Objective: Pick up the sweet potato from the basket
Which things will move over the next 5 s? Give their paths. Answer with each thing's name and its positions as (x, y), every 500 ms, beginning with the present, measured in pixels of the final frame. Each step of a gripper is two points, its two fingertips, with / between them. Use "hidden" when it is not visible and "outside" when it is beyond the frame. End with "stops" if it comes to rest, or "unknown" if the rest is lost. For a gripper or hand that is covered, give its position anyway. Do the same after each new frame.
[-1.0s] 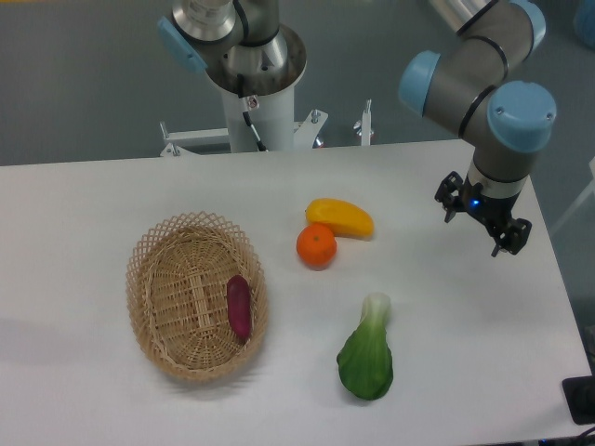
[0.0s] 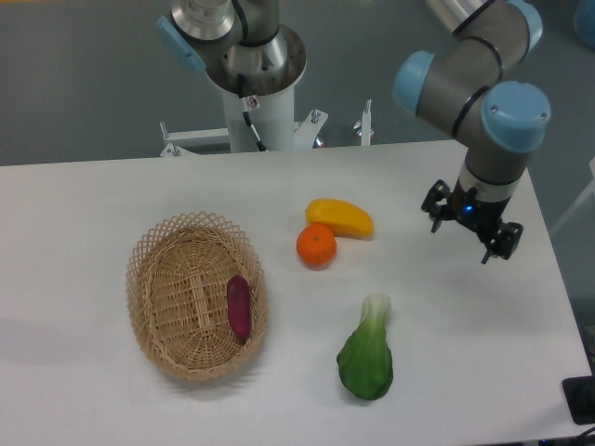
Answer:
purple sweet potato: (239, 308) (239, 308) (239, 308) (239, 308) (239, 308) (239, 308) (238, 309) (236, 310) (230, 311) (236, 306) (287, 288)
gripper: (489, 255)/(442, 227) (405, 290)/(357, 264) (373, 289)/(324, 268) (370, 258)/(321, 239) (291, 273)/(241, 258) (256, 290)/(206, 281) (253, 288)/(204, 281) (252, 293)/(204, 286) (243, 296)/(209, 290) (224, 291)/(223, 291) (285, 274)/(283, 274)

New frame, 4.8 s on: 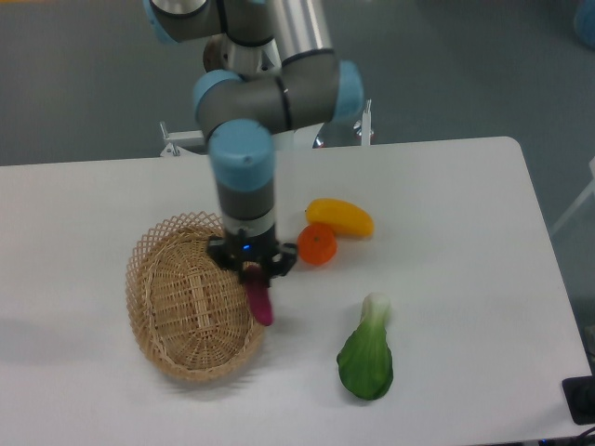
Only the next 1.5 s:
purple sweet potato: (258, 295) (347, 272) (412, 243) (448, 223)
gripper: (251, 280)/(250, 280) (345, 259)/(343, 259) (413, 228)/(411, 228) (452, 210)/(451, 209)

